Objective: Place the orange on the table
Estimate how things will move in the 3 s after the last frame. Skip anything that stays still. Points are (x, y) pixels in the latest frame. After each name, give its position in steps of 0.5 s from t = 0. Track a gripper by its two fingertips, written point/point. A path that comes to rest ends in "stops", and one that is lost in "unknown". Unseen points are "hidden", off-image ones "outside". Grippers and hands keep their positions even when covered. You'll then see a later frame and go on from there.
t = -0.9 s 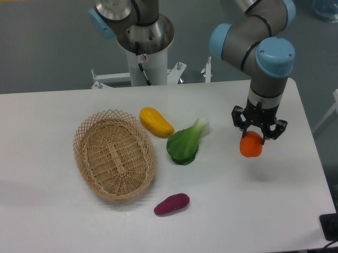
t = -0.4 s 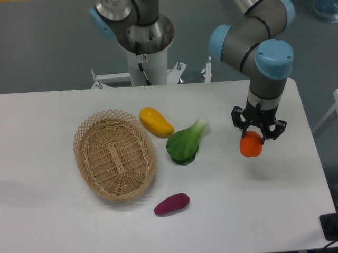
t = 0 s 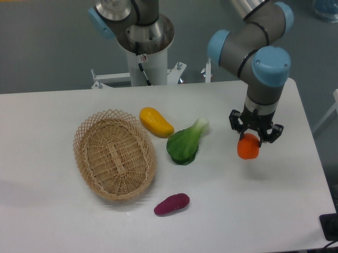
orange: (248, 147) (237, 163) (234, 168) (232, 173) stops
gripper: (257, 142)/(245, 138) (244, 161)/(232, 156) (241, 166)/(220, 158) (244, 166)/(216, 156) (277, 158)/(244, 152) (282, 150)/(250, 142) (283, 149)/(253, 136)

